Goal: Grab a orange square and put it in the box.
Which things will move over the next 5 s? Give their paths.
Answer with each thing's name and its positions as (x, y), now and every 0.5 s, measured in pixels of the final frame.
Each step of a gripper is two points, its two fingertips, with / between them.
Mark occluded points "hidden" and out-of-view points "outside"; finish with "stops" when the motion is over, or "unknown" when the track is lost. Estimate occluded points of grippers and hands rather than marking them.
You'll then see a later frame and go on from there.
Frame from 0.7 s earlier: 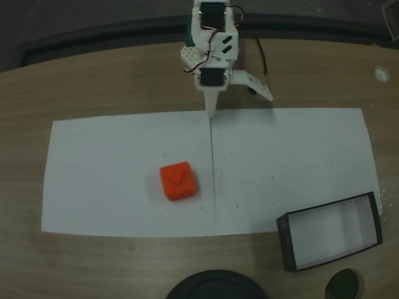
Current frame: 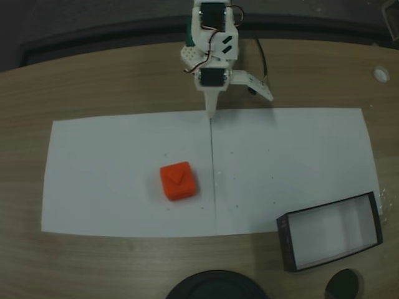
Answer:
orange cube: (178, 181) (178, 181) (178, 181) (178, 181) (199, 187) (224, 195) (300, 187) (343, 193) (342, 212) (337, 219) (326, 234)
gripper: (211, 129)/(211, 129) (209, 131)/(209, 130) (186, 121)/(193, 128) (177, 177)/(189, 145) (174, 194)/(185, 160) (174, 213)/(180, 193) (370, 188)/(350, 178) (371, 209)/(355, 199) (365, 227)/(350, 216) (357, 231)/(343, 219) (356, 231)/(331, 210)

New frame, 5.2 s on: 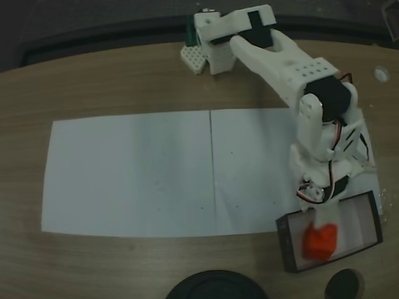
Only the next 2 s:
gripper: (337, 237)/(323, 223) (208, 70)/(208, 70) outside (188, 26)/(188, 26) (189, 123)/(189, 124)

